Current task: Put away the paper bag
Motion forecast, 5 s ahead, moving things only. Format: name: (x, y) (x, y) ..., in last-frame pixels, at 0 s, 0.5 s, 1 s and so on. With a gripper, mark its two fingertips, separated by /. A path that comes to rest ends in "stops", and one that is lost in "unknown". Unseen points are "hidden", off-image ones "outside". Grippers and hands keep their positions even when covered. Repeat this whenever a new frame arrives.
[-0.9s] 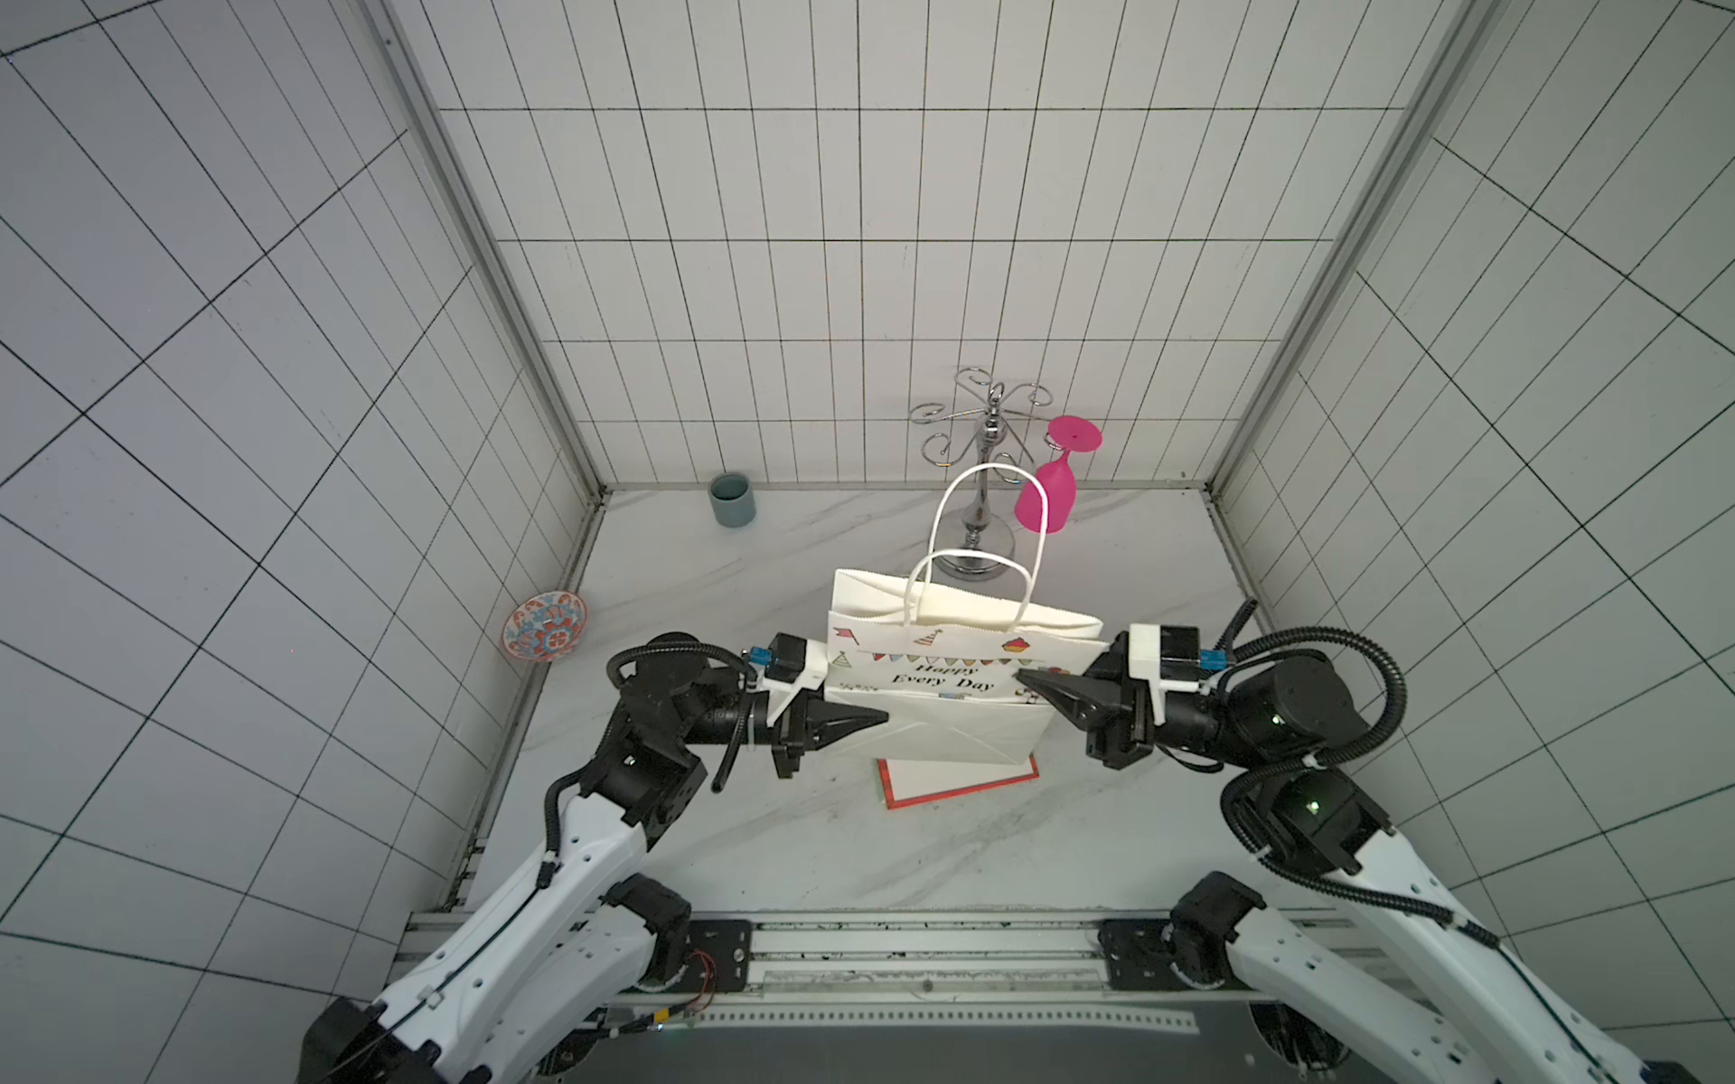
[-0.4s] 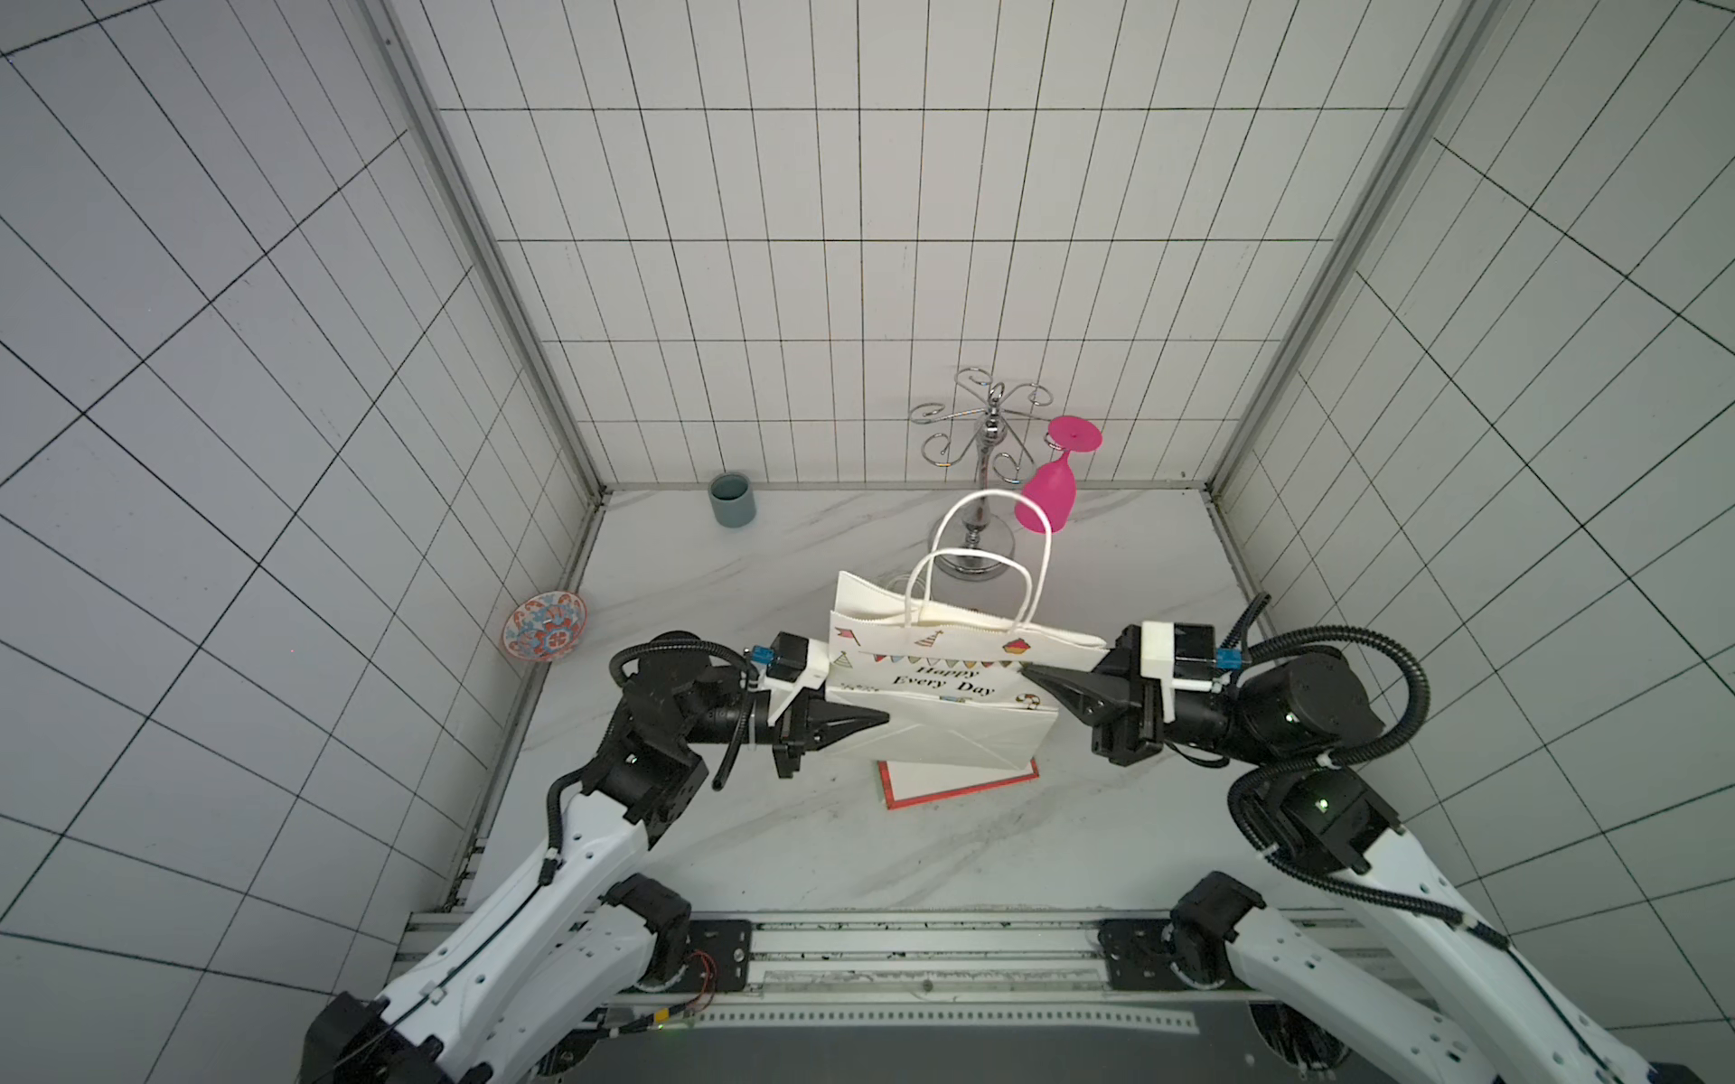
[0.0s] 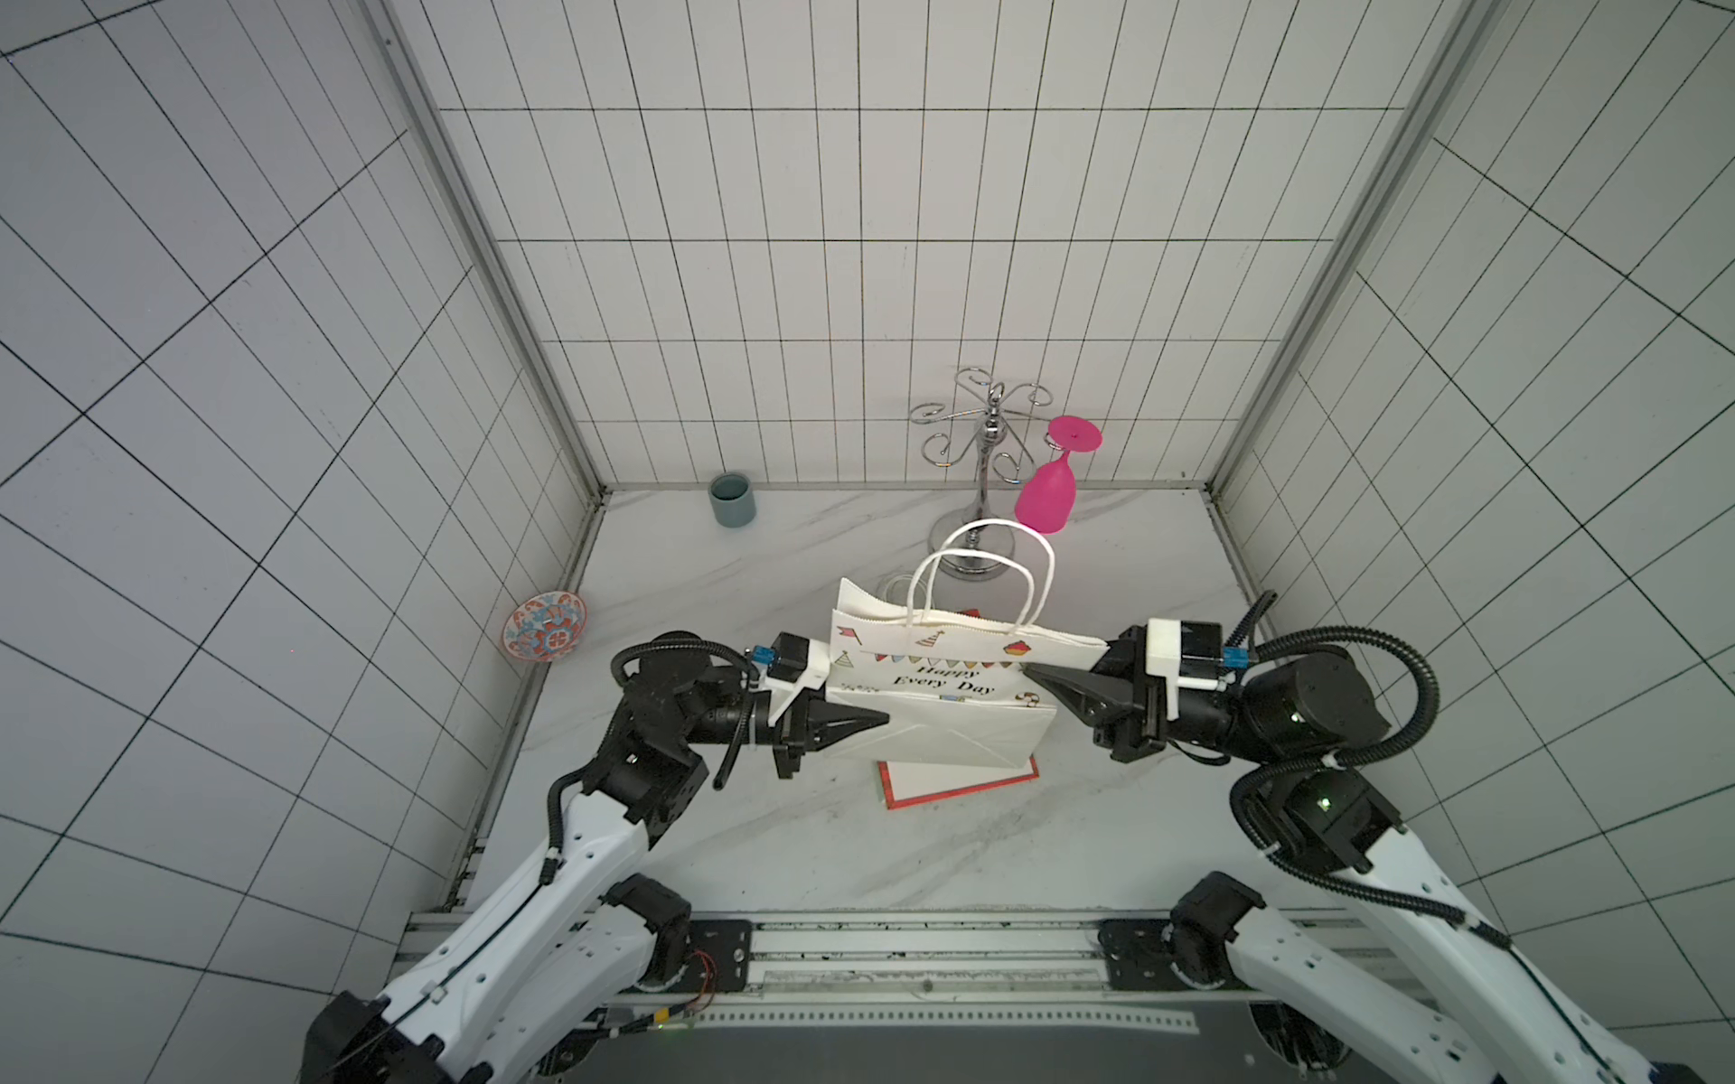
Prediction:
white printed paper bag: (957, 680) (957, 683) (954, 678) (959, 685) (971, 696) (962, 694) (952, 699) (952, 712) (956, 728) (953, 712) (956, 705)
left gripper: (889, 718)/(889, 713) (889, 718)/(889, 713) (887, 716)/(887, 713) (893, 724)/(893, 720) (903, 733)/(903, 729) (893, 729)/(893, 726) (885, 732)/(885, 730) (881, 726)/(881, 722) (877, 713)/(877, 705) (873, 704)/(845, 622) (836, 626)/(775, 586)
right gripper: (1022, 667)/(1025, 661) (1033, 659)/(1046, 642) (1055, 704)/(1077, 652) (1050, 741)/(1067, 695) (1023, 738)/(1026, 733) (1020, 722)/(1023, 717) (1015, 727)/(1018, 721) (1014, 734)/(1017, 729) (1014, 743)/(1017, 738) (1016, 732)/(1019, 727) (999, 714)/(1002, 708)

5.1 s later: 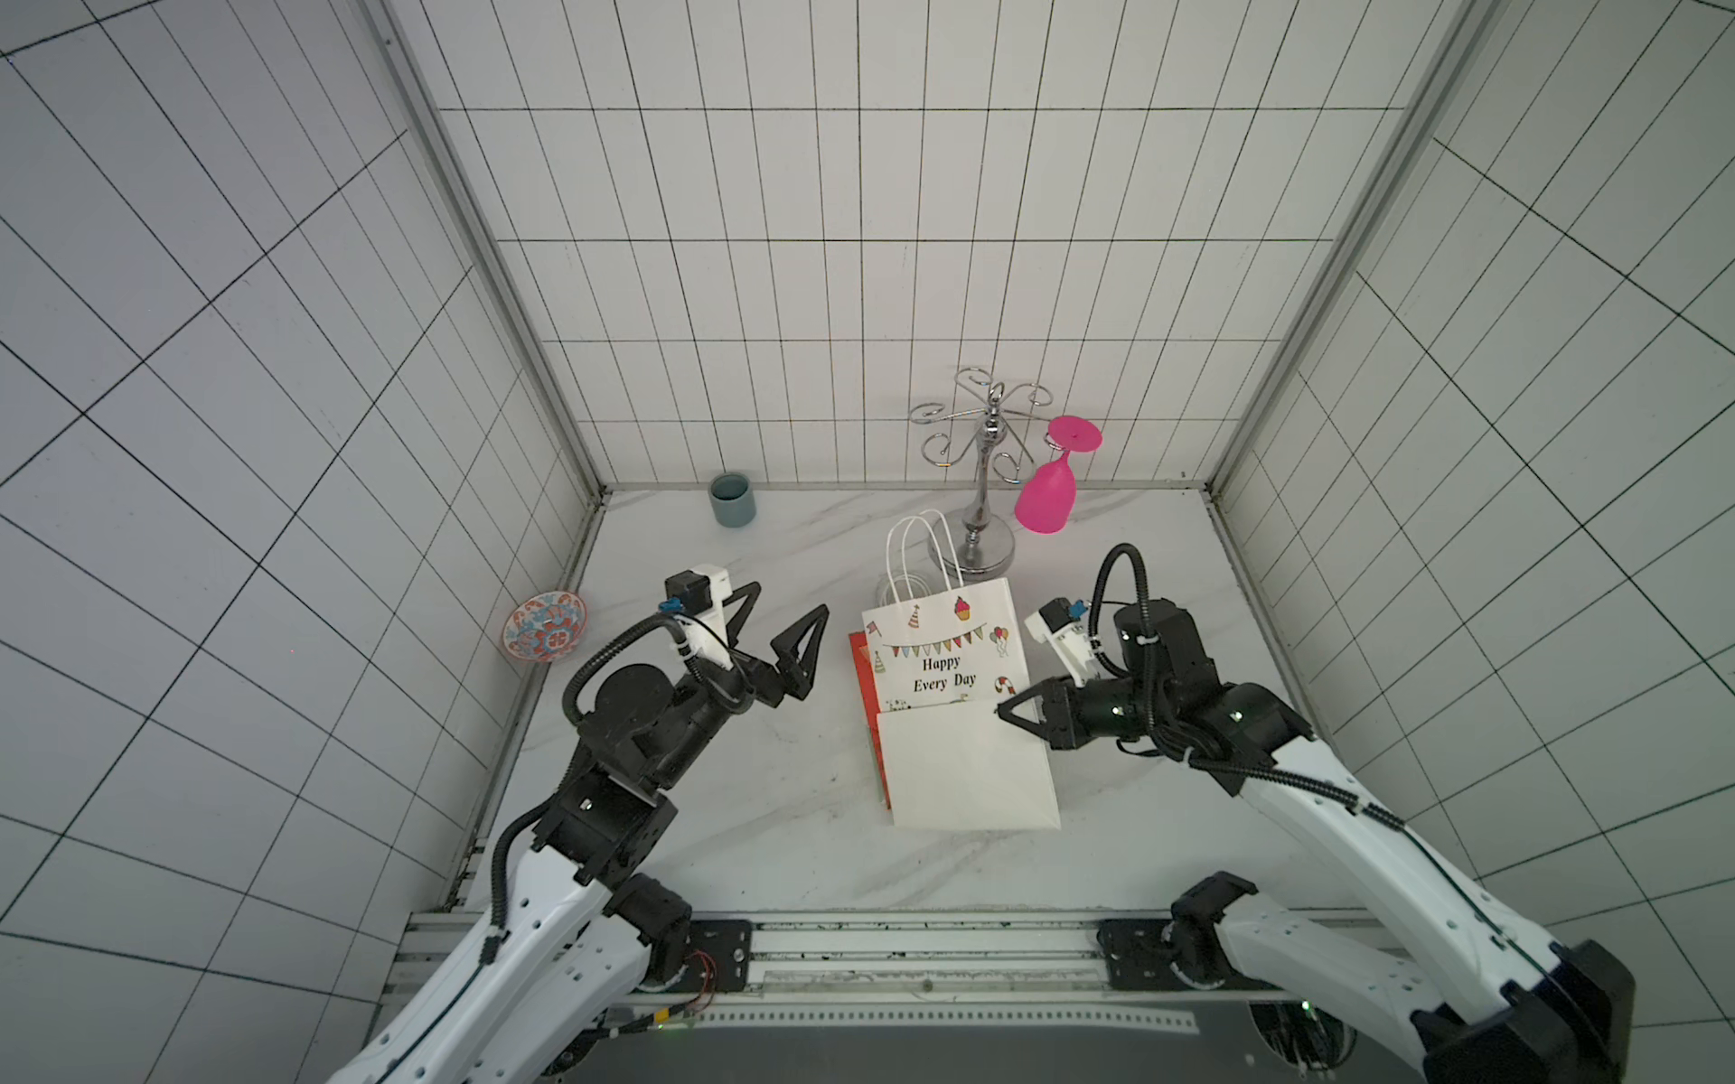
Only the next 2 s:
left gripper: (827, 607)/(759, 583) (859, 686)/(849, 680) (869, 700)/(857, 692) (844, 678)/(827, 669) (761, 624)/(731, 616)
right gripper: (995, 710)/(998, 705) (973, 686)/(979, 680) (985, 690)/(989, 684) (993, 678)/(999, 671) (1073, 676)/(1079, 657)

